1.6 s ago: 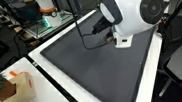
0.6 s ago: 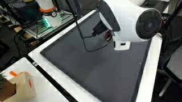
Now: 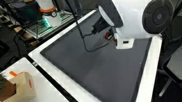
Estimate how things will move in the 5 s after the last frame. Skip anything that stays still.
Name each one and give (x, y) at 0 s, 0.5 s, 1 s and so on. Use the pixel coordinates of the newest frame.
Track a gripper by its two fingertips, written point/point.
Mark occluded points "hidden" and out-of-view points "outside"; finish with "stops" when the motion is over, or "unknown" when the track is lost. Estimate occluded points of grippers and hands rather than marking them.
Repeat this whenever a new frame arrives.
gripper: (110, 33)/(111, 32) (113, 32)/(115, 30) (117, 28)/(118, 27) (119, 25)/(121, 23) (119, 24)/(121, 22) (119, 23)/(120, 22) (119, 23)/(120, 22) (115, 22)/(116, 20) (112, 25)/(113, 23) (111, 29)/(112, 27) (113, 32)/(113, 31)

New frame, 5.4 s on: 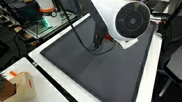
thin wooden stick: hidden hidden hidden hidden hidden hidden (115, 24) (115, 25) (115, 26) (114, 28) (112, 33)
gripper: (113, 33)/(113, 31) (112, 32)/(112, 30) (113, 31)/(113, 29) (114, 28)/(115, 26) (118, 22)/(119, 21) (117, 22)/(118, 20) (116, 22)/(117, 20) (116, 21)/(117, 20) (116, 21)/(117, 20) (116, 25)/(117, 24) (114, 29)/(115, 29)

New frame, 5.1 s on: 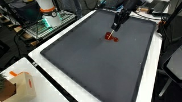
thin wooden stick: (111, 34) (103, 34) (100, 34) (97, 35) (97, 37) (97, 39) (97, 40) (99, 40) (103, 39) (107, 36) (111, 32)
gripper: (113, 29)/(114, 29) (106, 29)/(107, 29) (102, 29)/(103, 30) (101, 31)/(102, 32) (100, 33)/(101, 34) (100, 36)/(101, 36) (100, 36)/(101, 37) (102, 37)/(103, 37) (106, 36)/(106, 36) (110, 32)/(111, 32) (113, 29)/(114, 28)

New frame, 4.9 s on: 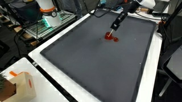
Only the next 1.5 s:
thin wooden stick: (111, 33) (111, 30) (111, 27) (111, 25)
gripper: (113, 29)/(114, 28) (113, 26)/(114, 25) (113, 23)/(114, 22) (113, 22)/(113, 21)

